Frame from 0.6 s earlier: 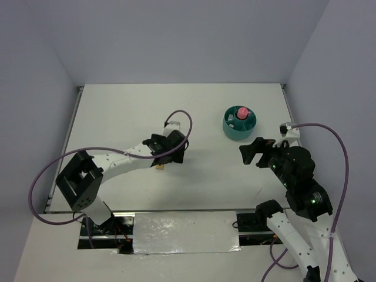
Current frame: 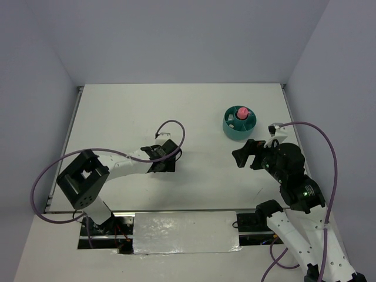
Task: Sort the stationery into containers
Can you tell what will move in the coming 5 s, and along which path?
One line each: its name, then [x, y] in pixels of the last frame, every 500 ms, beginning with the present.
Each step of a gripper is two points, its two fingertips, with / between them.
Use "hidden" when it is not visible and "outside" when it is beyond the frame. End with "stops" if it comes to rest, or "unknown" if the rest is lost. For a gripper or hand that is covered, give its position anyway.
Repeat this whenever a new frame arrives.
small white staple box: hidden hidden hidden hidden hidden hidden [167, 145] hidden hidden [187, 166] [191, 168]
robot's left gripper: [152, 166]/[169, 166] [161, 166]/[168, 166] [216, 130]/[223, 132] [236, 118]/[242, 121] [231, 122]/[240, 127] [214, 125]/[232, 132] [158, 126]/[177, 121] [155, 143]/[174, 141] [162, 146]/[172, 144] [174, 158]/[184, 163] [191, 163]/[198, 173]
robot's right gripper: [233, 150]/[252, 149] [232, 149]/[251, 148] [239, 144]/[259, 146] [240, 144]/[261, 146] [243, 143]/[264, 145] [243, 143]/[263, 145] [237, 145]/[257, 146] [231, 148]/[250, 148] [227, 149]/[245, 148] [215, 150]/[229, 150] [197, 163]/[208, 163]

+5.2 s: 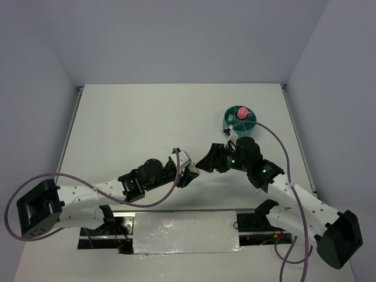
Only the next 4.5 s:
small white staple box: [193, 169] [194, 171] [194, 169] [226, 147] [258, 122] [254, 120] [251, 122] [250, 126] stops
robot's left gripper: [192, 164]/[199, 174] [193, 166]/[199, 177] [190, 157]/[203, 174] [163, 161]/[181, 168] [134, 164]/[155, 166] [130, 163]/[151, 167] [133, 163]/[153, 169] [122, 156]/[143, 154] [91, 137]/[115, 128] [72, 158]/[94, 147]
robot's right gripper: [196, 165]/[206, 164] [194, 169]/[195, 169] [195, 168]/[196, 168] [226, 142]/[228, 142] [265, 116]/[267, 117] [258, 116]/[259, 117] [253, 114]/[259, 119] [243, 110]/[258, 118] [251, 120]/[274, 122] [264, 151]/[287, 150]

